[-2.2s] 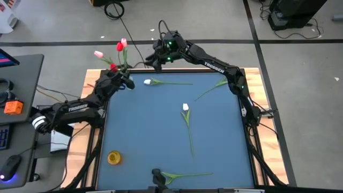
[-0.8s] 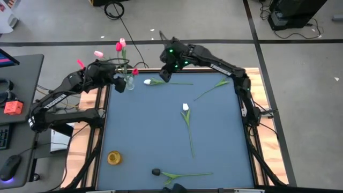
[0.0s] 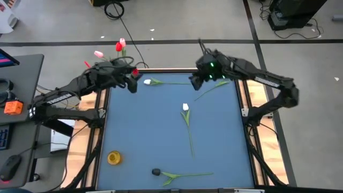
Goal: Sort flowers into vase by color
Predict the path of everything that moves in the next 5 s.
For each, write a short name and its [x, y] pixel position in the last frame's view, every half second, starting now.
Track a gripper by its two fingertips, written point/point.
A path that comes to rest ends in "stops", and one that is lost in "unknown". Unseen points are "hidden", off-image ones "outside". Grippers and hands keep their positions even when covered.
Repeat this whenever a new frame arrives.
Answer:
black tulip: [218, 86] [218, 86] [218, 86] [218, 86] [218, 86] [217, 87] [213, 85] [198, 76] [179, 77] [175, 88] [174, 93]
robot's left gripper: [136, 67]/[142, 74] [149, 82]/[156, 87] [158, 100]/[164, 104] [158, 104]/[165, 109] [158, 101]/[164, 106] [158, 101]/[165, 106] [158, 101]/[165, 106] [159, 100]/[166, 105] [166, 94]/[171, 99] [170, 93]/[174, 100] [173, 90]/[175, 93]
robot's right gripper: [188, 78]/[192, 74] [188, 97]/[191, 95] [195, 93]/[200, 93] [214, 82]/[219, 84] [217, 83]/[220, 85] [217, 85]/[220, 87] [214, 84]/[215, 84] [199, 78]/[199, 78] [178, 82]/[178, 81] [173, 93]/[173, 93] [173, 96]/[173, 96]

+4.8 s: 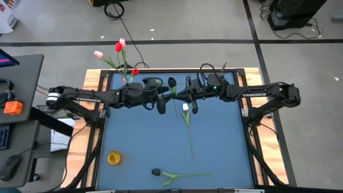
black tulip: [174, 94] [174, 92] [150, 112] [118, 140] [100, 148] [101, 148] [107, 147] [114, 144] [118, 148] stops
robot's left gripper: [172, 88]/[175, 94] [174, 93]/[175, 93] [151, 111]/[151, 111] [122, 144]/[122, 144] [98, 149]/[98, 150] [102, 149]/[102, 149] [107, 149]/[107, 150] [109, 137]/[110, 144] [106, 132]/[108, 141] [110, 126]/[113, 131] [120, 110]/[125, 114]
robot's right gripper: [173, 97]/[173, 96] [173, 96]/[173, 94] [174, 101]/[175, 98] [175, 105]/[176, 103] [179, 108]/[181, 107] [181, 110]/[183, 109] [179, 119]/[181, 118] [176, 139]/[179, 137] [179, 129]/[183, 128] [175, 111]/[178, 109] [180, 90]/[183, 87]

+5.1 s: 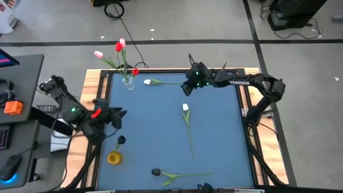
white tulip: [163, 83] [163, 83] [163, 83] [163, 83] [167, 83] [173, 84] [178, 85] [179, 85] [178, 84] [176, 79] [164, 74]
robot's left gripper: [122, 109]/[127, 111] [135, 101]/[140, 103] [135, 101]/[141, 102] [136, 99]/[141, 100] [137, 101]/[142, 102] [137, 101]/[142, 102] [136, 97]/[141, 98] [136, 97]/[142, 98] [137, 97]/[142, 98] [136, 95]/[142, 97] [135, 97]/[140, 101]
robot's right gripper: [181, 87]/[183, 84] [174, 84]/[176, 81] [168, 83]/[169, 80] [173, 85]/[173, 81] [177, 82]/[177, 82] [191, 88]/[191, 88] [191, 88]/[191, 85] [186, 88]/[185, 85] [182, 85]/[182, 83] [180, 85]/[180, 85] [170, 75]/[170, 75]

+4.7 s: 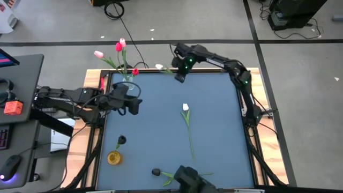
white tulip: [173, 73] [156, 75] [147, 94] [146, 99] [146, 101] [141, 108] [125, 129] [113, 144] [111, 149] [110, 152] [110, 155]
robot's left gripper: [137, 97]/[142, 100] [137, 99]/[141, 103] [142, 96]/[145, 102] [144, 97]/[146, 104] [147, 99]/[147, 101] [147, 108]/[147, 108] [125, 131]/[125, 131] [114, 143]/[113, 144] [110, 150]/[110, 150] [110, 155]/[110, 155] [109, 156]/[109, 156]
robot's right gripper: [177, 79]/[177, 79] [164, 81]/[164, 81] [152, 97]/[152, 97] [151, 103]/[151, 103] [150, 104]/[150, 104] [150, 109]/[151, 105] [164, 111]/[166, 107] [172, 114]/[175, 110] [182, 116]/[185, 112] [189, 119]/[192, 116] [190, 120]/[193, 117]

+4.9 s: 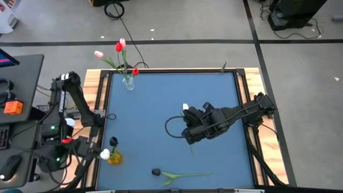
white tulip: [110, 155] [110, 154] [112, 147] [113, 142] stops
white tulip: [188, 125] [188, 125] [188, 125] [188, 125] [188, 125] [187, 126] [186, 127] [186, 127] [186, 127] [180, 120] [169, 111]
robot's left gripper: [110, 156]/[110, 156] [109, 157]/[109, 157] [109, 150]/[108, 155] [102, 142]/[104, 147] [98, 146]/[98, 150] [98, 146]/[99, 149] [106, 126]/[107, 129] [120, 108]/[121, 111] [135, 101]/[137, 104] [142, 102]/[145, 109] [133, 94]/[136, 102]
robot's right gripper: [189, 121]/[192, 117] [190, 121]/[194, 117] [188, 139]/[195, 135] [187, 130]/[194, 128] [187, 124]/[193, 122] [183, 120]/[189, 118] [182, 119]/[188, 118] [181, 123]/[187, 121] [185, 122]/[186, 122] [178, 119]/[178, 119] [165, 112]/[165, 112]

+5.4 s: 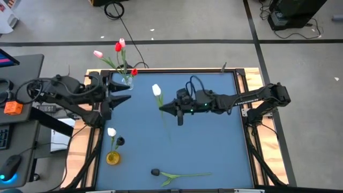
white tulip: [161, 106] [162, 100] [162, 100] [149, 102] [132, 105] [113, 105] [95, 108] [84, 137] [70, 159] [86, 157] [96, 154]
robot's left gripper: [130, 88]/[131, 96] [151, 100]/[153, 109] [162, 103]/[164, 110] [164, 106]/[164, 107] [138, 115]/[137, 116] [114, 122]/[113, 123] [106, 107]/[106, 108] [95, 145]/[94, 146] [80, 165]/[79, 166] [94, 157]/[94, 158] [99, 155]/[99, 156]
robot's right gripper: [160, 108]/[160, 108] [161, 102]/[160, 102] [161, 103]/[161, 103] [161, 103]/[161, 102] [162, 106]/[161, 103] [162, 123]/[162, 120] [165, 134]/[164, 131] [167, 139]/[168, 136] [167, 122]/[169, 120] [171, 124]/[173, 122] [171, 122]/[173, 120]

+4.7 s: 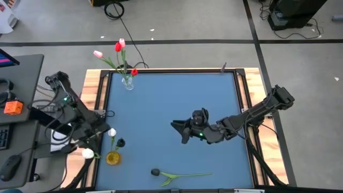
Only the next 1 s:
white tulip: [94, 155] [97, 154] [101, 152]

